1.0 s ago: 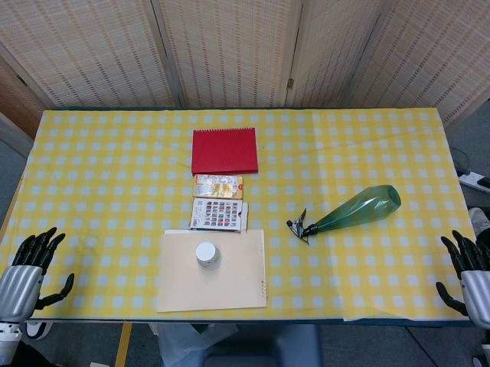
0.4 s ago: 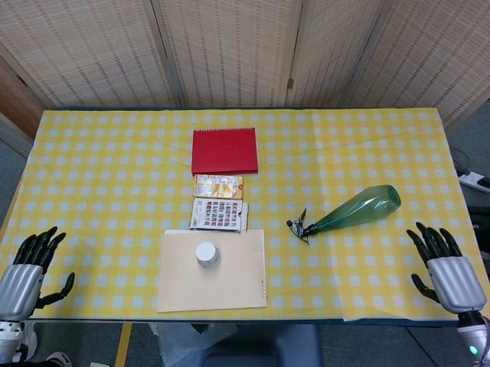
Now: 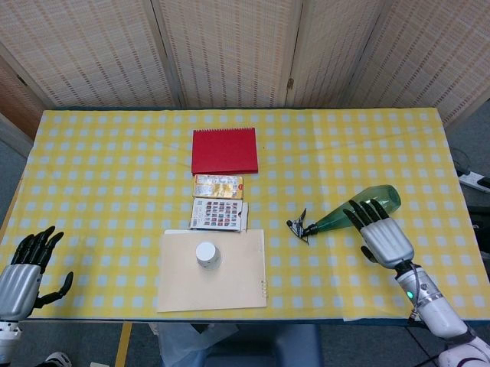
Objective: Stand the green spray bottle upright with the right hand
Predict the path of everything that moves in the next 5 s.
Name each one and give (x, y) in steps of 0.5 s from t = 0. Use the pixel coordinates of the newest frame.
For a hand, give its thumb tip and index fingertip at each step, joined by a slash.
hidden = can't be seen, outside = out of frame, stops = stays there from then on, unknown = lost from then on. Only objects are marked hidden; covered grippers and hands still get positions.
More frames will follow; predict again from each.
green spray bottle: (357, 211) (357, 211) (357, 211) (353, 209) (341, 202) (332, 199) (332, 210) (332, 215) (339, 217) stops
right hand: (363, 248)/(344, 209) (346, 236)/(325, 203) (341, 229)/(322, 202) (335, 226)/(322, 207) (326, 216)/(320, 194) (328, 204)/(335, 177) (332, 213)/(336, 187) (334, 222)/(334, 193) (344, 230)/(351, 188) (366, 244)/(375, 197) (387, 258)/(394, 212)

